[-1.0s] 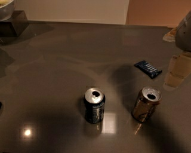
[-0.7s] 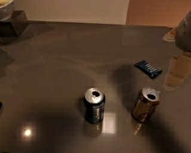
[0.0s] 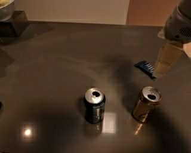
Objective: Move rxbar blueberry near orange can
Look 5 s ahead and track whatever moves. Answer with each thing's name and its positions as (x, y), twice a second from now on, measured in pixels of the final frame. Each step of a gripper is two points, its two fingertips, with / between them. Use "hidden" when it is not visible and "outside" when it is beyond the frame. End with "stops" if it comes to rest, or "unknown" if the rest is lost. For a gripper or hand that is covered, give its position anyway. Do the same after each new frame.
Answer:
dark blue RXBAR snack bar: (148, 69) (148, 69) (148, 69) (148, 69) (148, 69) (148, 69) (148, 69) (148, 70) (146, 72) (147, 74) (148, 78)
robot gripper with tan fingers: (156, 76)/(159, 36) (147, 68)/(157, 40) (140, 68)/(157, 49) (139, 74)/(157, 58) (140, 77)/(158, 64) (140, 78)/(157, 65) (143, 76)/(154, 67) (145, 75)/(150, 68) (144, 76)/(149, 70) (146, 78)/(150, 72) (149, 82)/(152, 76)

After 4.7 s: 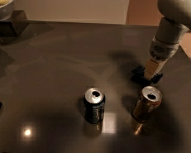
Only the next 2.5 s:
dark blue RXBAR snack bar: (147, 74) (149, 80) (150, 86) (152, 92) (154, 96) (155, 98)
robot gripper with tan fingers: (147, 78)/(151, 72) (150, 84)/(153, 78) (152, 90)/(155, 84) (154, 96)/(157, 89) (157, 100)/(159, 93) (158, 101)/(160, 95)

